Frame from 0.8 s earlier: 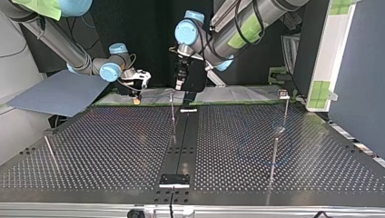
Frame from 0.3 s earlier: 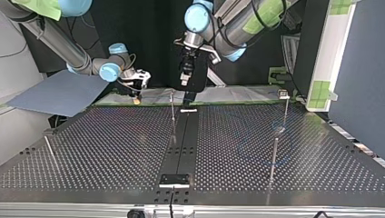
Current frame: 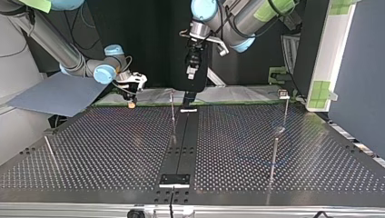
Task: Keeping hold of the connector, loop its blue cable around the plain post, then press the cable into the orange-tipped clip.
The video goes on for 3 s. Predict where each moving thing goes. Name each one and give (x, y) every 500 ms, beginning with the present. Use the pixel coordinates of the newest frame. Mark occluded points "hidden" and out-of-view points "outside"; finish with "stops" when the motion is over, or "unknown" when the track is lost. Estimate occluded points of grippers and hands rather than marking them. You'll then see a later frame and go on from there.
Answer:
robot's left gripper: (190, 76) (202, 66) (205, 62) stops

